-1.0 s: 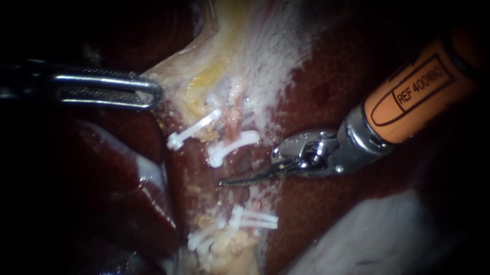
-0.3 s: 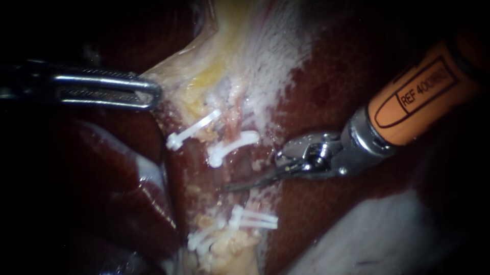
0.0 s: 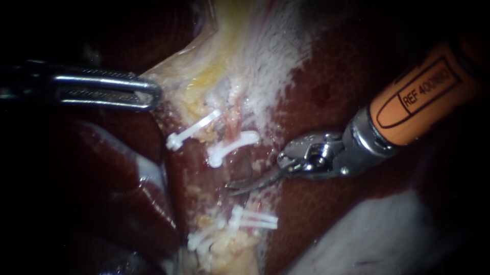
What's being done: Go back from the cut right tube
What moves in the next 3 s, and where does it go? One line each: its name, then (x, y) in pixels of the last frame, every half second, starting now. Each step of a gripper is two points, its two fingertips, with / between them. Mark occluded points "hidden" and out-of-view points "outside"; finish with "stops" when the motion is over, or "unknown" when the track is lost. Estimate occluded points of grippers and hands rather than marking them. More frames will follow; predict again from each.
gallbladder neck with white clips: (214, 76) (214, 76) (214, 76) (215, 76) (218, 78) (229, 84) (231, 85)
left gripper: (159, 86)/(158, 101) (158, 87)/(158, 102) (158, 87)/(158, 101) (159, 86)/(158, 100) (168, 92)/(167, 105) (193, 111)/(192, 123) (201, 118)/(200, 129)
right gripper: (226, 186)/(229, 194) (256, 175)/(266, 200) (289, 157)/(303, 191) (304, 137)/(324, 179) (305, 131)/(326, 175) stops

